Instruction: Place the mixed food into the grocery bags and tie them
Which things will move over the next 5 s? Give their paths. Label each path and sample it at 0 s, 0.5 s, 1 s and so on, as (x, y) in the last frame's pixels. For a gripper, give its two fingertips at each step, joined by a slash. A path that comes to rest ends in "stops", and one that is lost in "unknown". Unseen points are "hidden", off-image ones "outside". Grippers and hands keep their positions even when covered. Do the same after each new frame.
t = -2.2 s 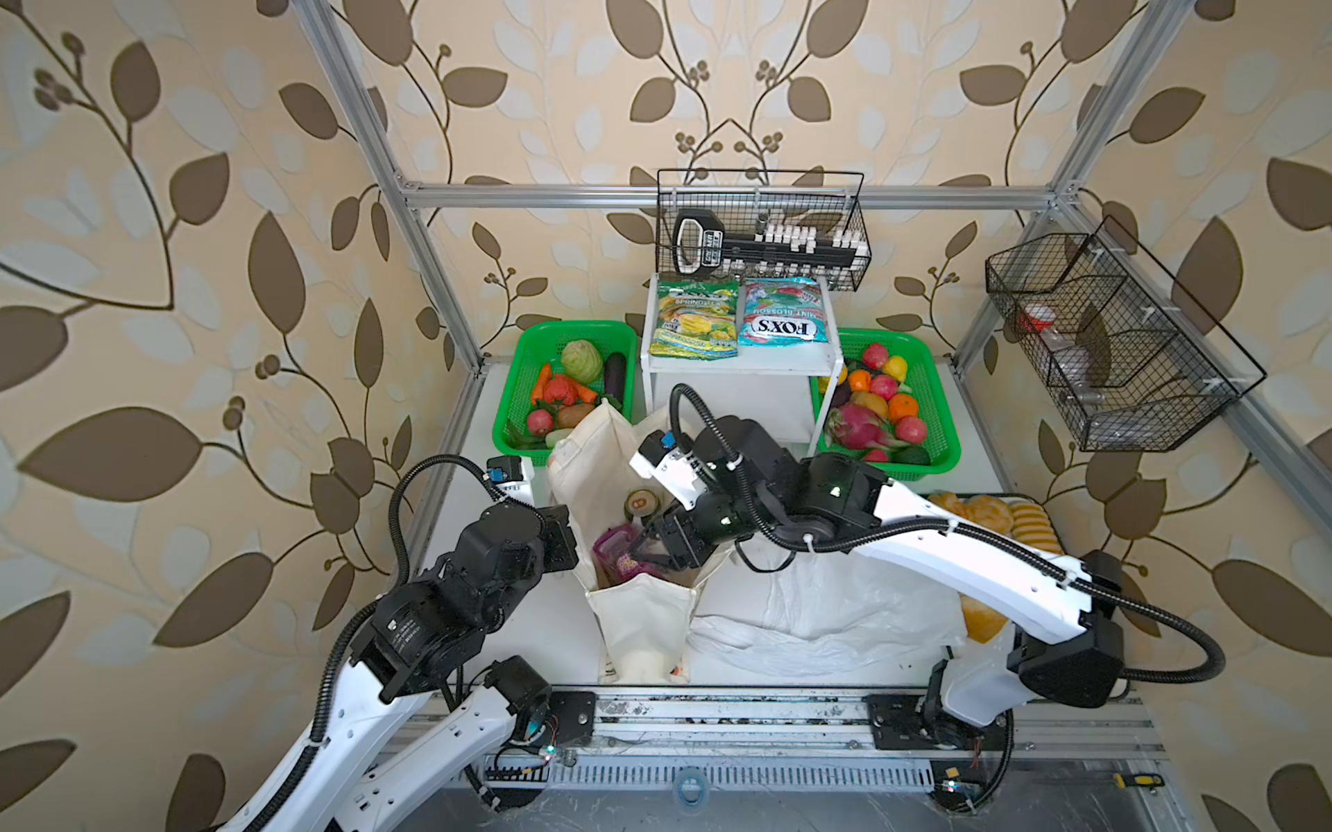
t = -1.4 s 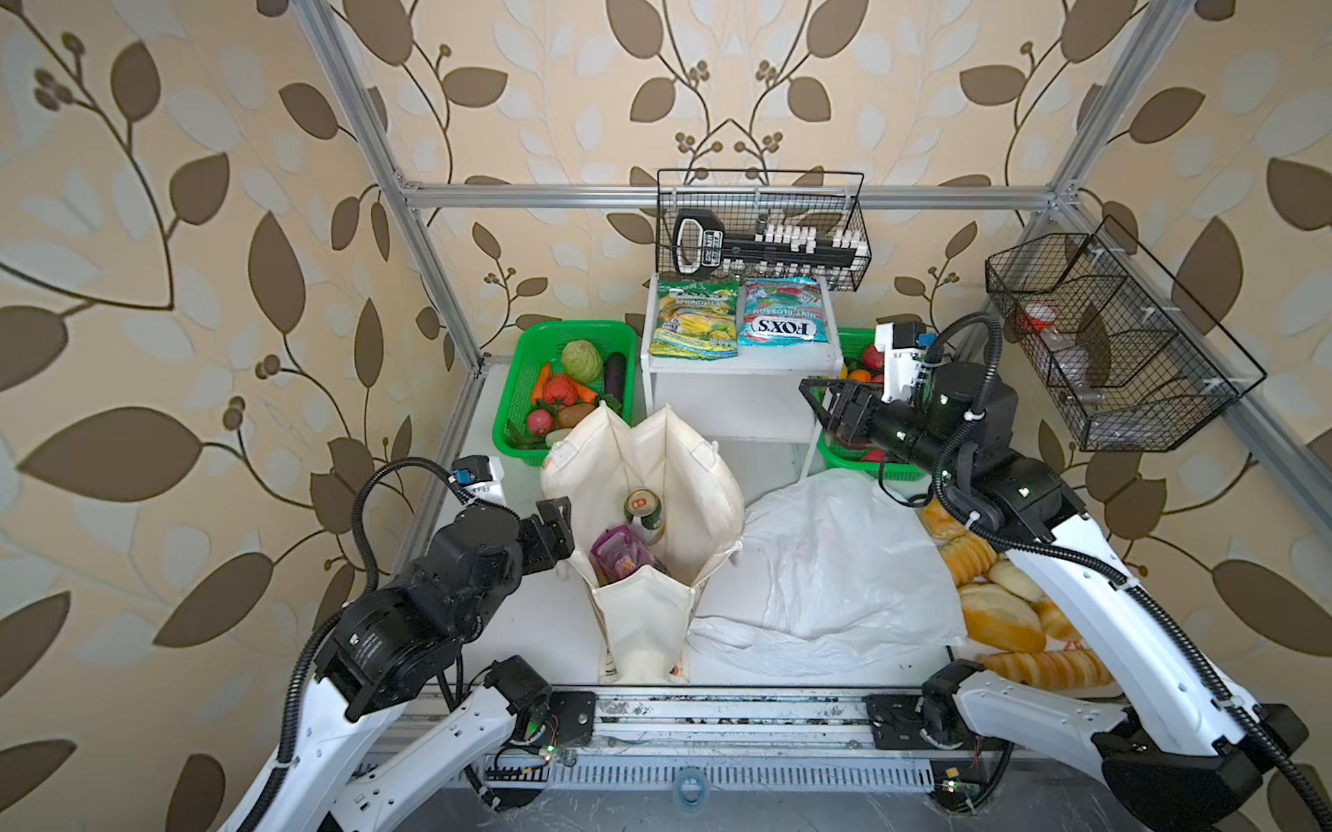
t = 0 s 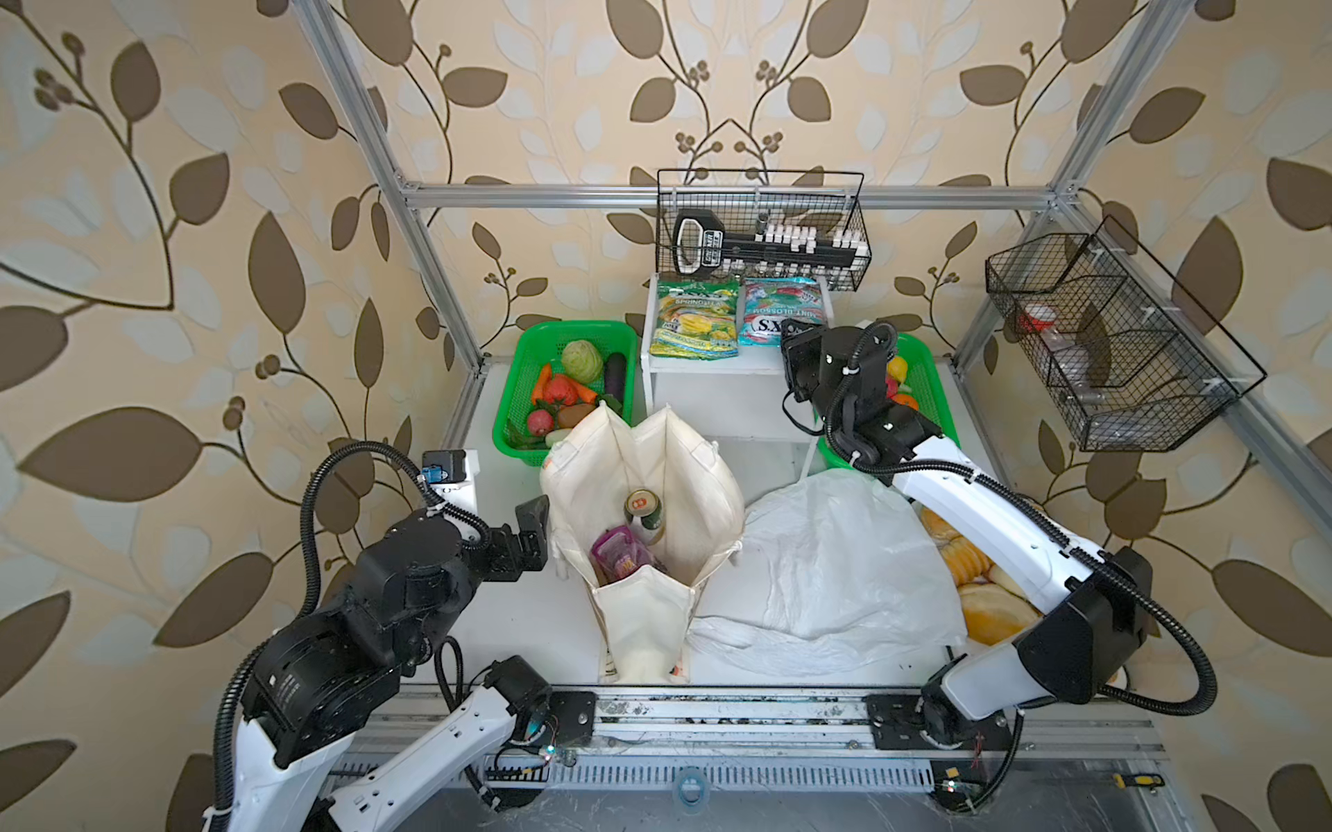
teal Fox's candy packet: (783, 312) (785, 320) (789, 336) (789, 341) (802, 361) (772, 391) (698, 447) (625, 506) (611, 523) stops
robot's left gripper: (478, 500)/(549, 501) (469, 505)/(541, 504) (472, 507)/(543, 506) (473, 508)/(543, 505) (478, 511)/(547, 508) (501, 508)/(567, 502) (525, 513)/(587, 502) (523, 515)/(587, 503) (520, 515)/(583, 503) (513, 515)/(577, 501) (489, 518)/(553, 498)
robot's right gripper: (788, 321)/(792, 343) (794, 350)/(794, 352) (806, 352)/(808, 380) (794, 360)/(796, 376) (810, 365)/(810, 367) (793, 361)/(794, 361) (664, 466)/(666, 465) (617, 498)/(618, 497) (641, 544)/(657, 533) (727, 471)/(755, 464) (691, 485)/(722, 480)

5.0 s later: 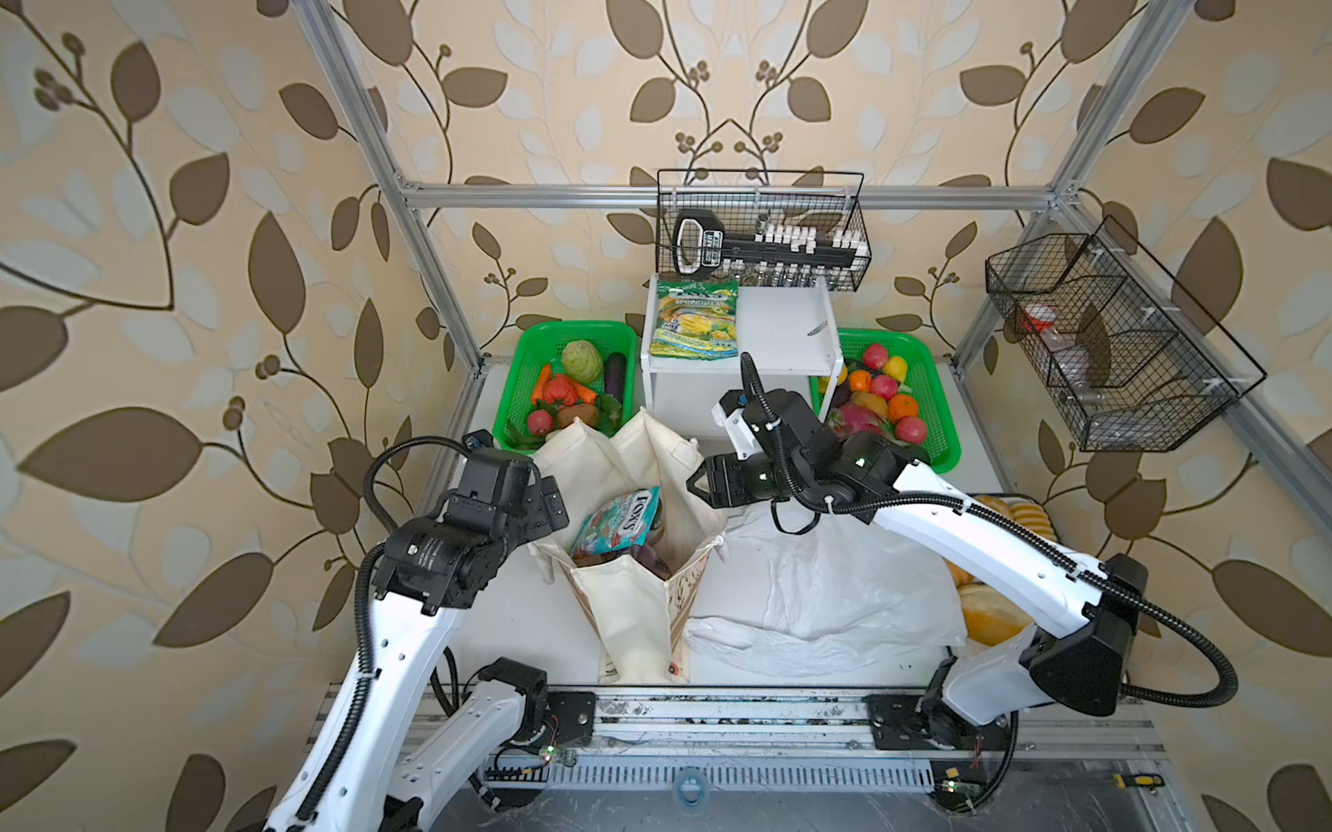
teal Fox's candy packet: (618, 524) (620, 522) (614, 526) (584, 520) (545, 513) (508, 512) (475, 515) (460, 517) (451, 518) stops
cream canvas tote bag: (626, 537) (626, 537) (608, 532) (575, 524) (538, 517) (497, 516) (461, 516) (447, 516) (437, 517) (431, 521) (426, 524)
robot's left gripper: (490, 519)/(553, 497) (534, 506)/(535, 505) (512, 501)/(513, 501) (477, 484)/(477, 483) (438, 470)/(439, 470) (391, 460)/(392, 459) (356, 463)/(357, 463) (347, 464)/(348, 464) (344, 468)/(345, 467) (331, 467)/(344, 456) (322, 462)/(346, 440)
robot's right gripper: (690, 485)/(721, 479) (697, 483)/(698, 483) (676, 480)/(678, 480) (643, 469)/(645, 469) (595, 464)/(597, 463) (547, 458)/(549, 458) (523, 466)/(524, 466) (506, 468)/(508, 468) (499, 467)/(503, 467) (492, 454)/(503, 455) (496, 435)/(519, 433)

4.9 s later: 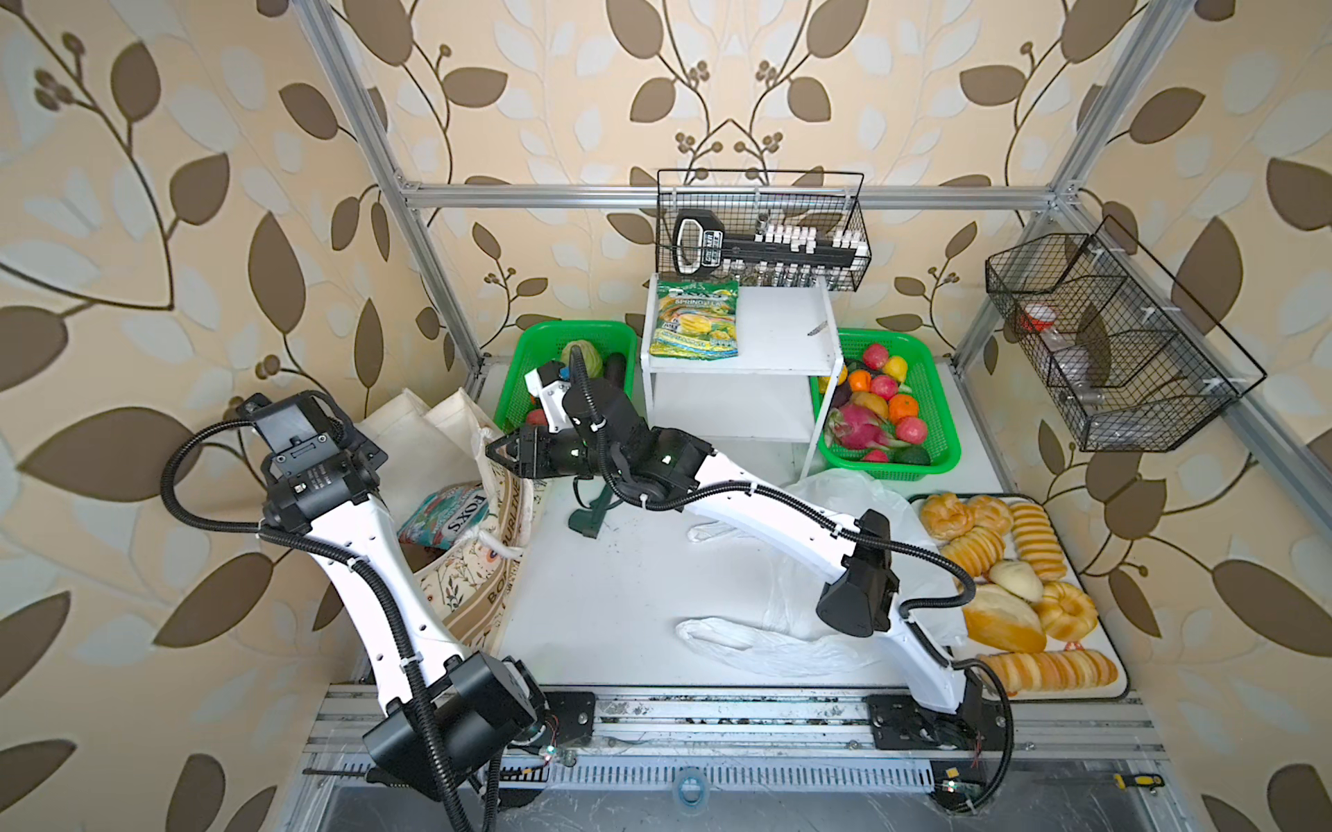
white plastic bag: (837, 582) (837, 582) (837, 582) (837, 582) (837, 582) (786, 561) (724, 548) (723, 534) (726, 521) (710, 520) (703, 530)
robot's left gripper: (326, 469)/(343, 454) (355, 402)/(395, 367) (590, 417)/(614, 406) (659, 535)/(695, 534) (648, 534)/(689, 532) (639, 530)/(683, 528) (588, 511)/(639, 505) (577, 510)/(619, 502) (666, 522)/(695, 511) (625, 512)/(626, 512) (632, 496)/(633, 496)
robot's right gripper: (490, 446)/(510, 446) (590, 436)/(619, 427) (783, 513)/(807, 515) (787, 562)/(816, 562) (778, 596)/(812, 589) (783, 558)/(784, 558) (747, 527)/(748, 527) (739, 517)/(739, 517) (735, 510)/(735, 510) (779, 515)/(780, 515) (774, 523)/(789, 525)

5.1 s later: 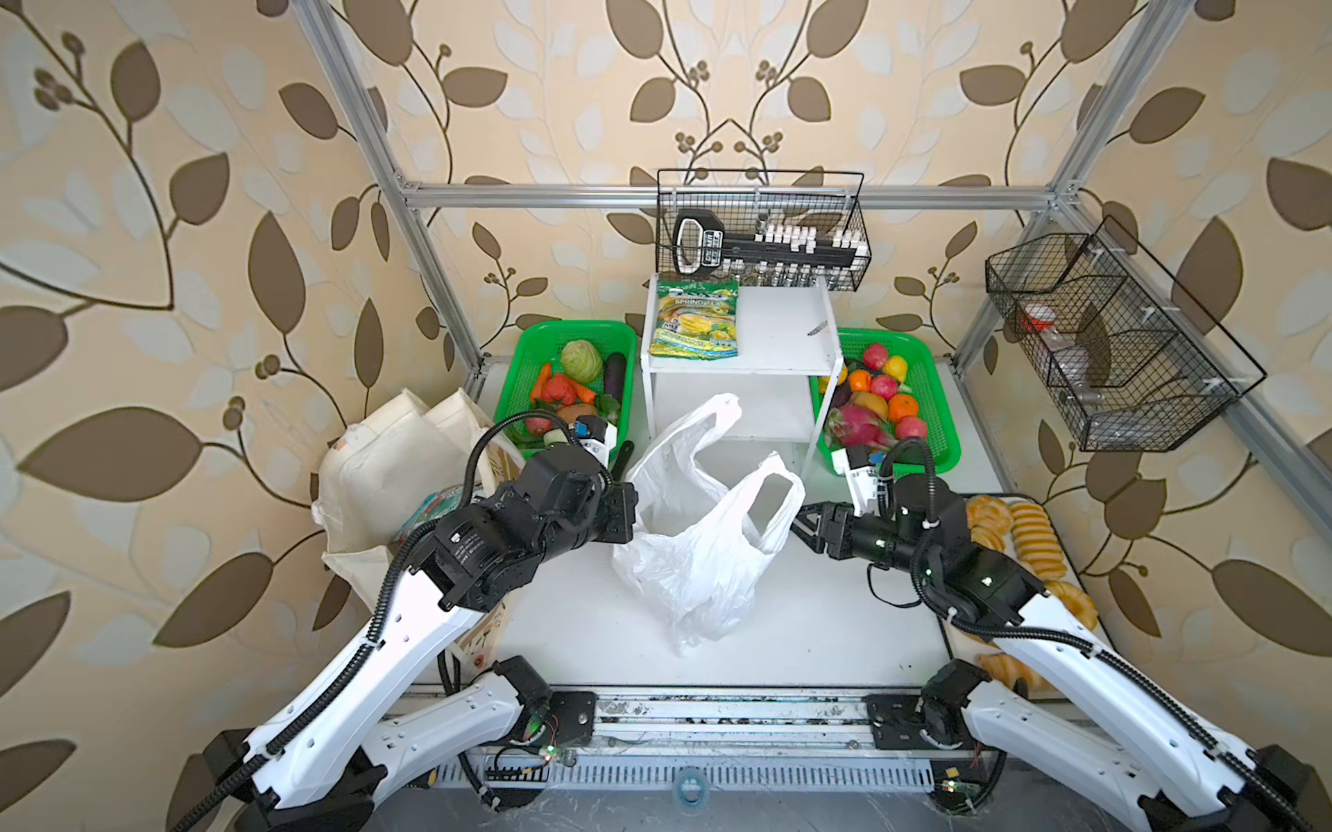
white plastic bag: (701, 532) (694, 533) (684, 540) (678, 553) (652, 574) (653, 574) (661, 569) (670, 566) stops
robot's left gripper: (636, 498)/(636, 498) (651, 497)/(651, 497) (660, 485)/(660, 485) (634, 465)/(635, 465) (649, 483)/(649, 483) (670, 492)/(671, 492) (680, 493)/(680, 493) (674, 500)/(675, 500) (685, 515)/(686, 515) (690, 491)/(690, 491) (682, 489)/(683, 489)
robot's right gripper: (781, 515)/(797, 515) (771, 477)/(780, 467) (713, 629)/(715, 605) (801, 513)/(822, 506) (809, 511)/(827, 521) (761, 580)/(784, 572) (724, 568)/(757, 548) (795, 509)/(811, 510) (803, 490)/(825, 494) (805, 513)/(832, 506) (894, 443)/(926, 460)

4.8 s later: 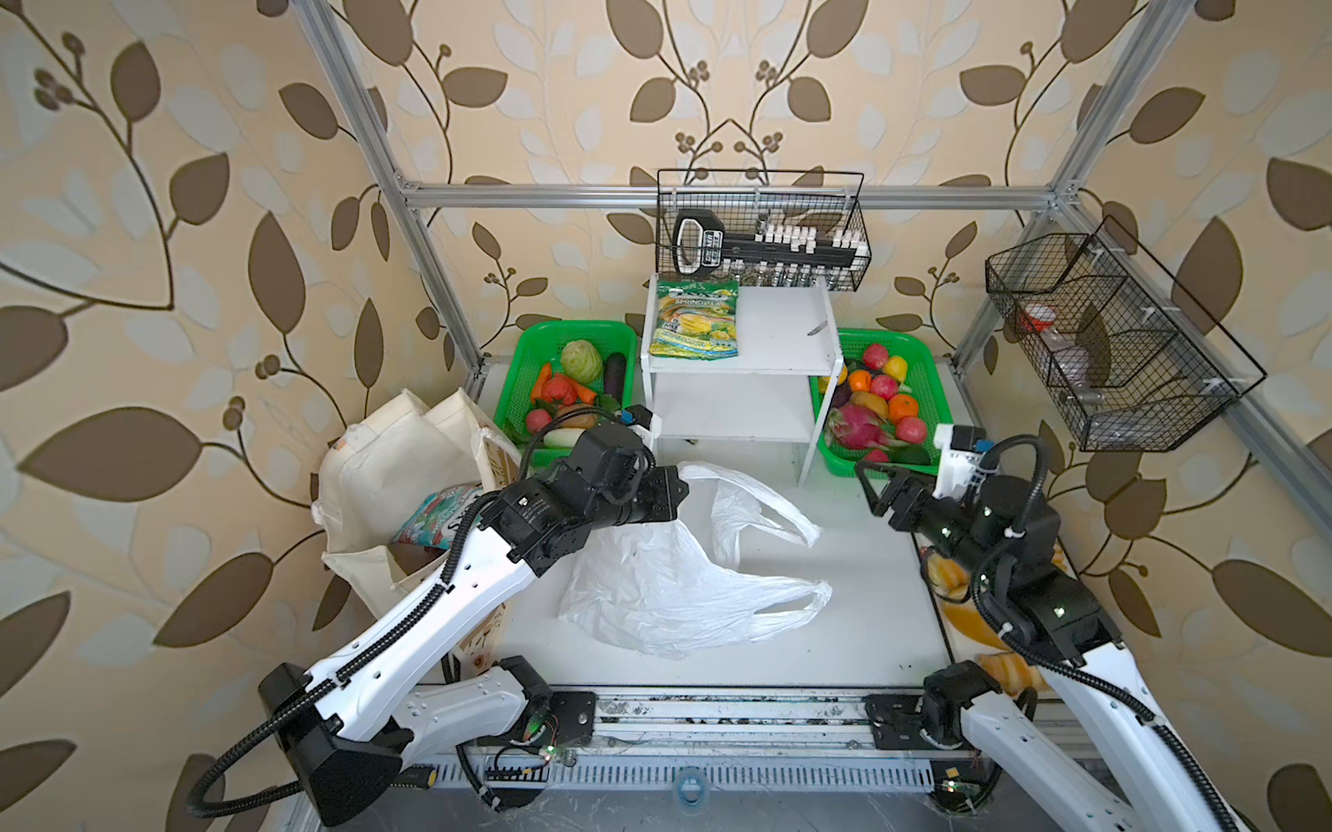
white plastic bag: (676, 568) (674, 566) (670, 566) (667, 568) (664, 568) (662, 568) (663, 567) (664, 566) (665, 564) (679, 564) (709, 560)
pink dragon fruit: (860, 428) (860, 428) (860, 429) (860, 430) (860, 432) (867, 420) (842, 469) (812, 527) (759, 570) (737, 556) (740, 550)
robot's right gripper: (857, 465)/(890, 472) (871, 445)/(910, 461) (851, 397)/(889, 429) (847, 407)/(880, 442) (849, 411)/(879, 443) (864, 407)/(893, 436) (850, 418)/(882, 436) (815, 520)/(846, 527) (758, 588)/(780, 585) (745, 577)/(755, 569) (746, 548)/(759, 535)

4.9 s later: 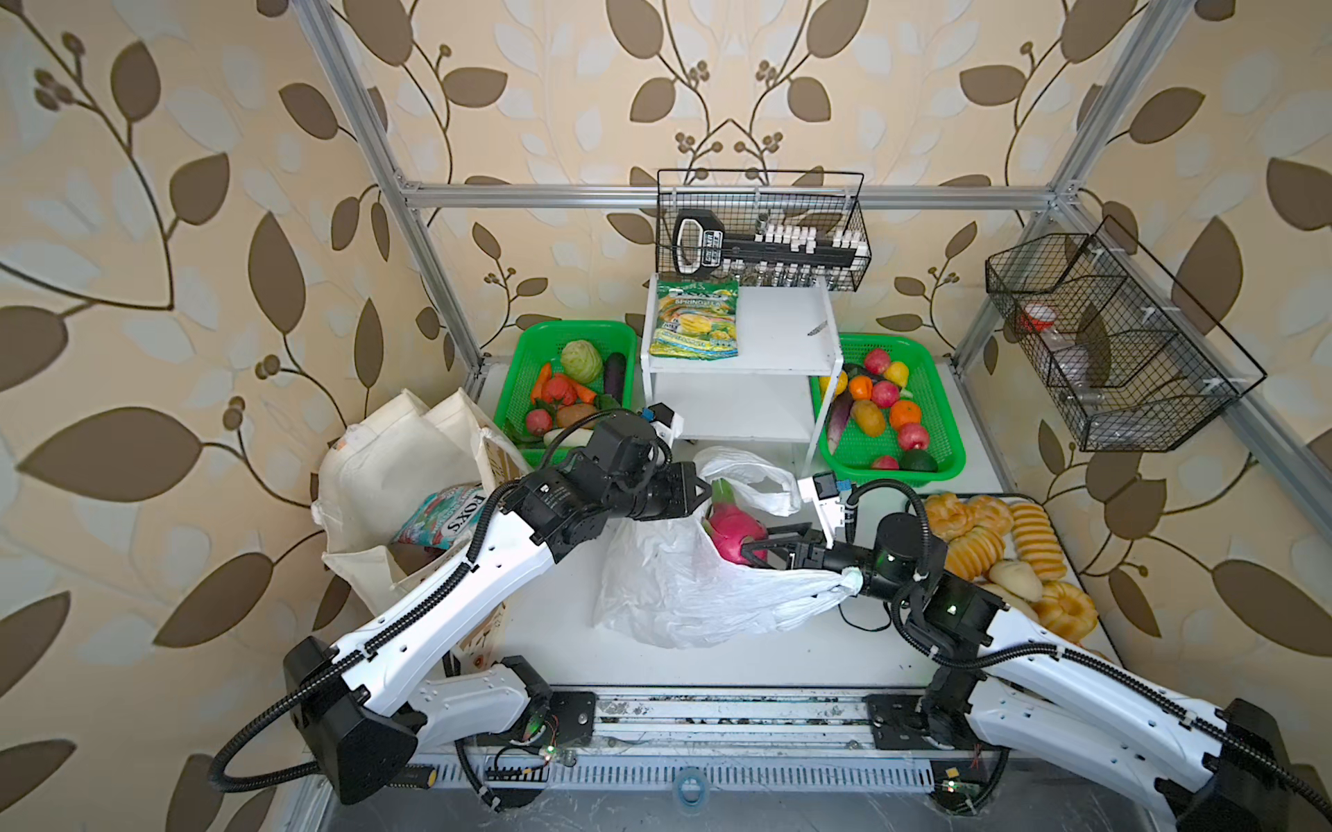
white plastic bag: (710, 557) (708, 566) (714, 565) (728, 554) (712, 553) (730, 535) (764, 522) (740, 513) (727, 508) stops
pink dragon fruit: (733, 528) (760, 612) (756, 580) (740, 531) hidden (718, 580) (787, 574) (739, 562) (710, 555) stops
robot's left gripper: (710, 492)/(711, 492) (697, 476)/(697, 476) (709, 471)/(709, 471) (726, 478)/(726, 478) (712, 467)/(712, 467) (675, 461)/(676, 461) (670, 458)/(670, 458) (643, 446)/(643, 445) (635, 446)/(636, 446) (625, 452)/(625, 452) (627, 453)/(628, 453)
robot's right gripper: (744, 548)/(755, 536) (768, 611)/(774, 587) (776, 627)/(780, 593) (740, 559)/(763, 533) (717, 535)/(756, 503) (773, 532)/(794, 486) (790, 505)/(815, 465) (764, 537)/(777, 500) (818, 549)/(831, 487) (873, 470)/(910, 466) (854, 428)/(885, 439)

